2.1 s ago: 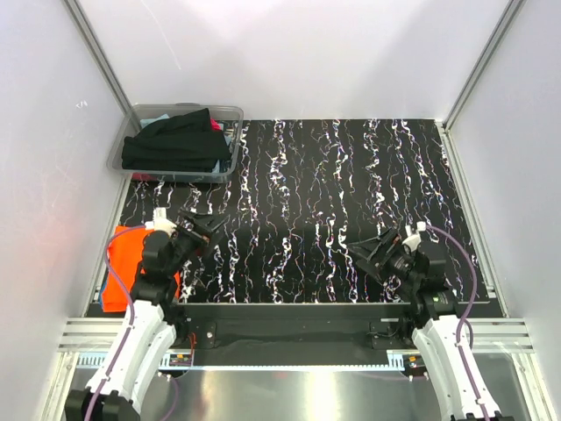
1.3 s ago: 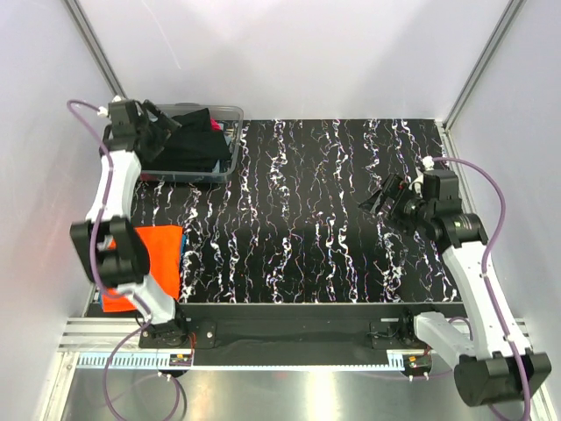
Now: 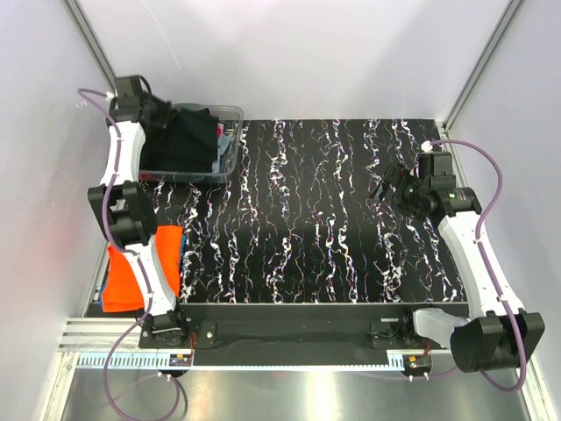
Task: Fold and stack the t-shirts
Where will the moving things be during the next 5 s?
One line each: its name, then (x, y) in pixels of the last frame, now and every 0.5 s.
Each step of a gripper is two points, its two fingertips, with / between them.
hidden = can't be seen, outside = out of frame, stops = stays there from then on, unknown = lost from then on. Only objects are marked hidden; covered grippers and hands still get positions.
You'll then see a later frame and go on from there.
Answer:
black t-shirt: (179, 141) (235, 123) (295, 230) (296, 293) (295, 294) (304, 279) (314, 257) (324, 240) (326, 235) stops
left gripper: (173, 107)/(171, 111) (239, 84)/(238, 88) (266, 182)/(261, 188) (256, 256)/(241, 257) (253, 268)/(244, 267) (250, 249)/(246, 250) (249, 223)/(245, 226) (248, 212)/(233, 212) (251, 241)/(225, 237) (255, 276)/(224, 270) (255, 285)/(225, 281)
right gripper: (370, 196)/(382, 203) (364, 206)/(379, 214) (355, 224)/(374, 238) (339, 269)/(364, 281) (348, 266)/(369, 272) (362, 238)/(376, 242) (374, 209)/(381, 213) (369, 189)/(381, 196) (362, 210)/(379, 216) (365, 236)/(379, 239) (367, 236)/(381, 238)

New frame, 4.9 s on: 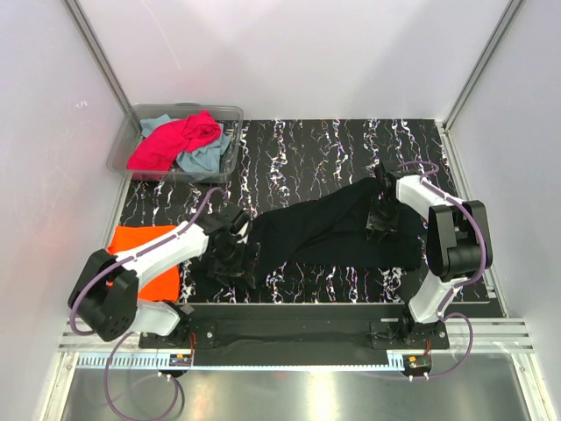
black t-shirt: (326, 235) (326, 235) (326, 235) (322, 234) (318, 234) (316, 233) (316, 232) (317, 231) (339, 231) (374, 230) (340, 232)
left gripper: (255, 286)/(222, 282) (255, 281)/(233, 278) (252, 269)/(246, 269) (247, 242)/(243, 242) (242, 213)/(239, 215) (244, 192)/(241, 194) (252, 187)/(249, 189) (251, 182)/(249, 185) (224, 190)/(221, 194) (193, 190)/(192, 194) (204, 172)/(203, 175)
right gripper: (367, 237)/(381, 239) (367, 234)/(381, 236) (372, 235)/(378, 236) (367, 233)/(376, 235) (362, 232)/(375, 235) (354, 236)/(370, 239) (363, 234)/(375, 235) (374, 221)/(378, 222) (438, 176)/(443, 179) (535, 162)/(539, 164) (497, 113)/(501, 116)

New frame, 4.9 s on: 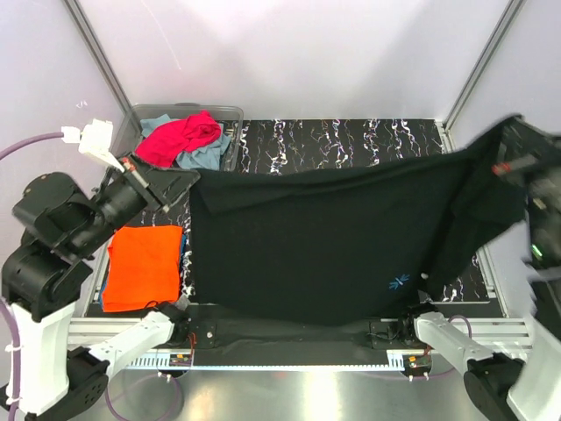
black t-shirt: (342, 235) (329, 211) (337, 175) (340, 184) (342, 191) stops
left gripper: (200, 174)/(199, 177) (235, 159)/(232, 162) (248, 143)/(244, 146) (240, 175)/(230, 179) (233, 207)/(214, 215) (224, 210)/(208, 218) (227, 214)/(213, 222) (230, 212)/(218, 220) (229, 210)/(220, 216) (224, 205)/(217, 210) (225, 206)/(219, 210)
right gripper: (510, 120)/(515, 123) (408, 67)/(411, 70) (391, 58)/(393, 62) (383, 130)/(394, 142) (374, 207)/(394, 223) (373, 217)/(394, 234) (376, 220)/(396, 239) (390, 244)/(405, 261) (399, 258)/(408, 273) (398, 252)/(405, 265) (407, 232)/(415, 253)

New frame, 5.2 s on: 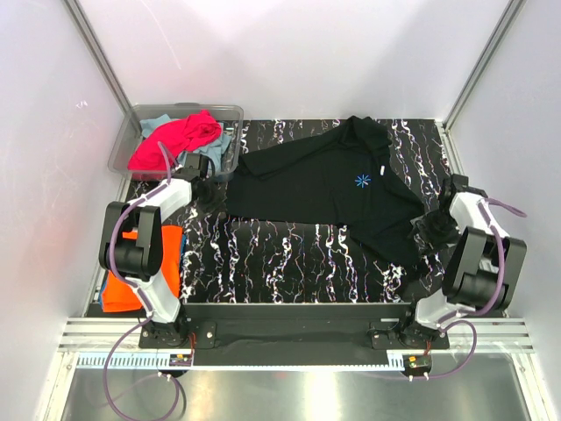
black t-shirt: (339, 189) (339, 189) (339, 189) (338, 183) (338, 168) (350, 174) (371, 220) (353, 168) (366, 121) (342, 204) (342, 205)
left gripper: (225, 207)/(220, 210) (225, 207)/(219, 210) (224, 208)/(219, 212) (221, 206)/(216, 210) (205, 171)/(203, 176) (174, 112)/(172, 116) (139, 83)/(137, 87) (167, 40)/(166, 45) (139, 33)/(137, 38) (96, 53)/(97, 59) (172, 69)/(171, 74)
right gripper: (411, 223)/(419, 247) (413, 235)/(420, 250) (414, 237)/(418, 245) (429, 213)/(432, 218) (491, 139)/(493, 143) (557, 75)/(559, 79) outside outside outside outside outside

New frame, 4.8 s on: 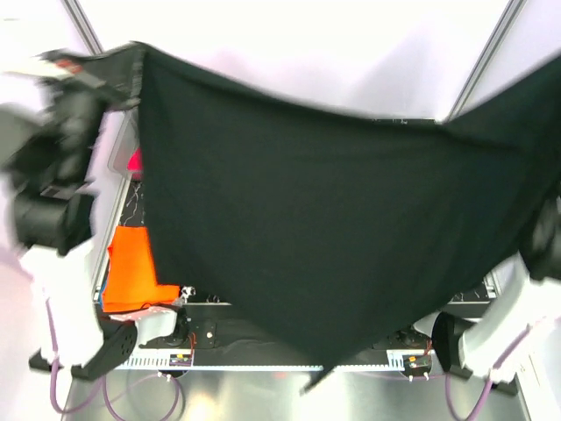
black t-shirt: (342, 203) (342, 206) (344, 199) (343, 200) (342, 205) (342, 208) (344, 211) (356, 218) (362, 215) (361, 204) (359, 200)
left gripper: (143, 45)/(143, 50) (216, 107)/(214, 111) (243, 124)/(241, 127) (244, 120)/(241, 124) (250, 135)/(246, 139) (263, 151)/(259, 155) (281, 181)/(277, 184) (299, 205)/(296, 208) (292, 183)/(288, 186) (267, 135)/(264, 139) (253, 116)/(250, 119)
right gripper: outside (444, 103)/(446, 108) (433, 108)/(435, 112) (430, 124)/(434, 129) (415, 157)/(422, 170) (405, 182)/(416, 201) (410, 189)/(423, 207) (425, 181)/(433, 191) (441, 147)/(445, 152) (455, 101)/(458, 106) (448, 93)/(451, 97)

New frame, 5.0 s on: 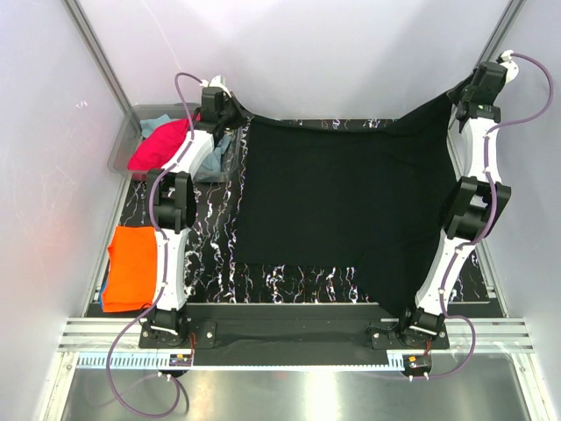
black t-shirt: (359, 200) (359, 207) (359, 215) (359, 219) stops
left gripper: (252, 116)/(250, 119) (251, 133)/(248, 137) (249, 145)/(246, 148) (247, 159)/(245, 162) (247, 165)/(245, 168) (247, 170)/(245, 172) (248, 171)/(245, 174) (248, 171)/(245, 174) (248, 171)/(245, 174) (249, 170)/(243, 174) (245, 157)/(231, 164)
right gripper: (448, 93)/(451, 97) (444, 113)/(446, 117) (443, 138)/(445, 143) (442, 155)/(445, 160) (445, 158)/(447, 163) (445, 163)/(448, 167) (444, 169)/(446, 173) (444, 172)/(446, 176) (440, 185)/(444, 190) (438, 193)/(445, 203) (436, 203)/(449, 216)

